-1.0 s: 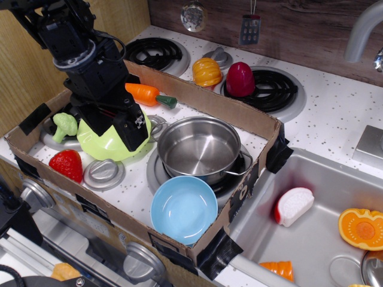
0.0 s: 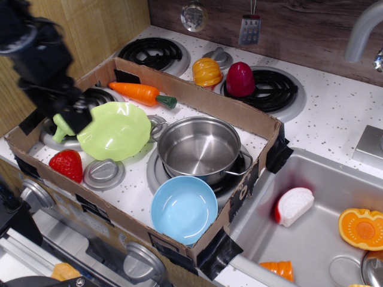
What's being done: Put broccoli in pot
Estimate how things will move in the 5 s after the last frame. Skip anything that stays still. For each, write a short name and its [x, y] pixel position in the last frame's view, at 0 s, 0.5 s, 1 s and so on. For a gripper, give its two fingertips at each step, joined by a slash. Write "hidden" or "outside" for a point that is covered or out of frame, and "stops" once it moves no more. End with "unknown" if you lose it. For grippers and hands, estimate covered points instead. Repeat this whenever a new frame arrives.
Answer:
green toy broccoli: [65, 126] [65, 126] [65, 126] [64, 126] [64, 127] [60, 124] [42, 106] [82, 101] [130, 101] [167, 127] [184, 136]
black robot gripper: [53, 118]/[80, 132] [44, 117]/[59, 128] [37, 120]/[47, 130] [47, 122]/[59, 134] [57, 124]/[74, 138] [56, 123]/[70, 135] [43, 108]/[56, 120] [77, 104]/[98, 113] [117, 104]/[150, 109] [152, 129]/[185, 136] [168, 138]/[203, 146]

